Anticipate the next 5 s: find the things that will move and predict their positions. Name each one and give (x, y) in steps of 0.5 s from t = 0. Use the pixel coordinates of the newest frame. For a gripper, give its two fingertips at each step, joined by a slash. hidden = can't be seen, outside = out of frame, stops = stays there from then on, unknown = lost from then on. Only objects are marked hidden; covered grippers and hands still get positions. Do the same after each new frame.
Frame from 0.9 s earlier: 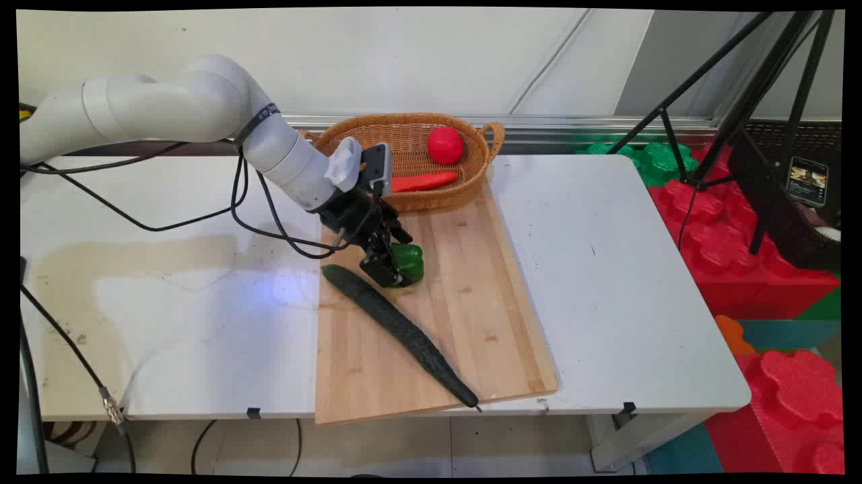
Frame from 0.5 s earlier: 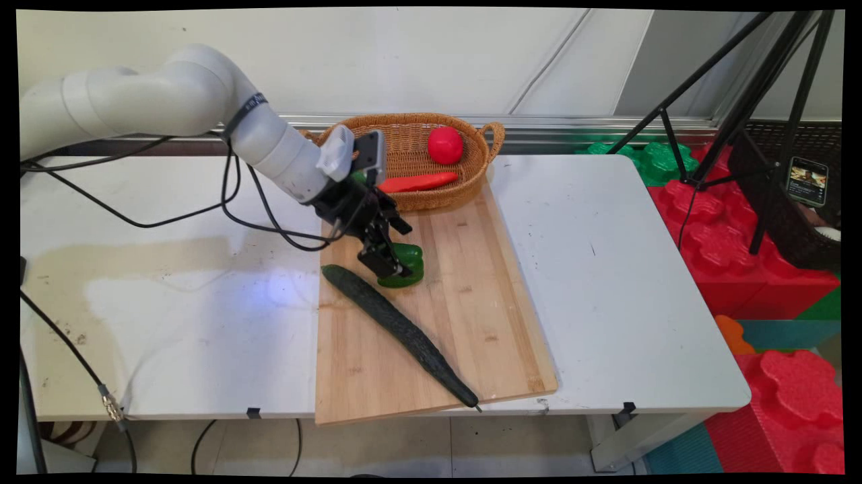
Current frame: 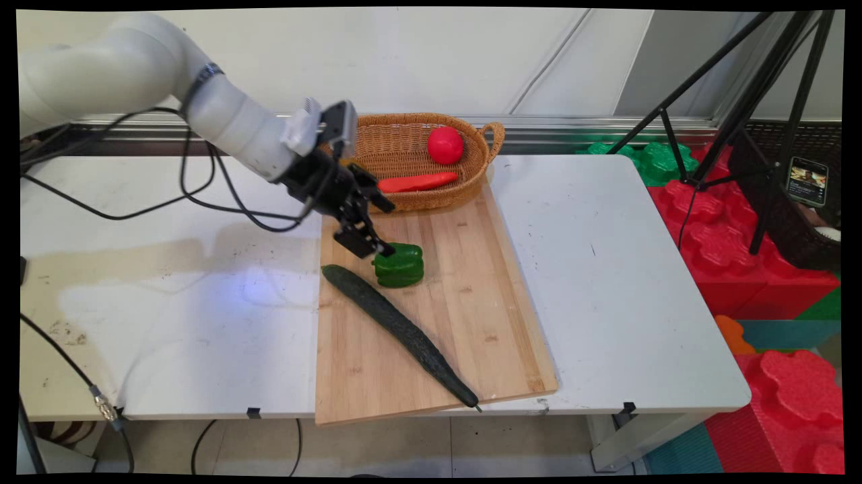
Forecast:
black robot gripper: (391, 253)/(393, 210) (362, 219)/(362, 176) (335, 179)/(334, 134) (330, 153)/(326, 110) (337, 155)/(334, 113) (341, 165)/(343, 123) (346, 175)/(351, 134) (352, 183)/(359, 143) (359, 184)/(365, 149) (362, 176)/(367, 152) (359, 165)/(361, 140)

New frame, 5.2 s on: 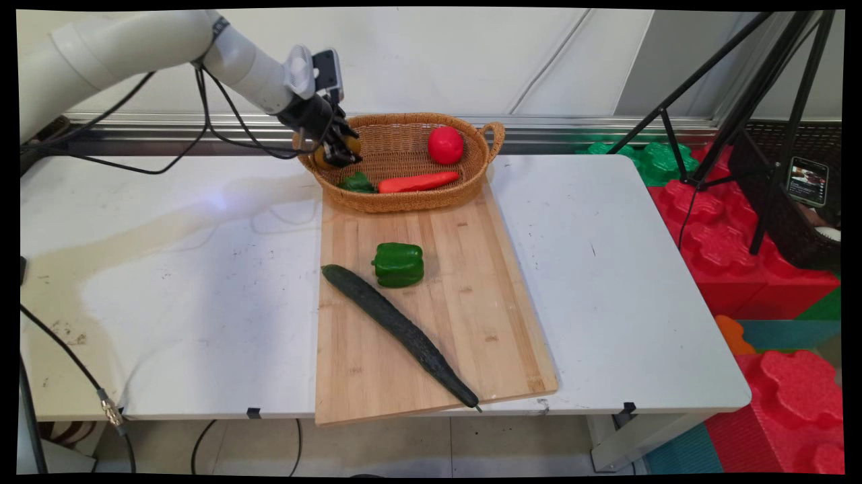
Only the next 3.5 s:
yellow-brown potato: (337, 153) (328, 140) (315, 147) (311, 164) (329, 190) (371, 221) (423, 247) (442, 276)
black robot gripper: (357, 160)/(358, 136) (348, 148)/(347, 124) (337, 151)/(337, 125) (337, 168)/(338, 141) (354, 196)/(360, 167) (395, 232)/(403, 201) (447, 259)/(454, 229) (466, 288)/(472, 259)

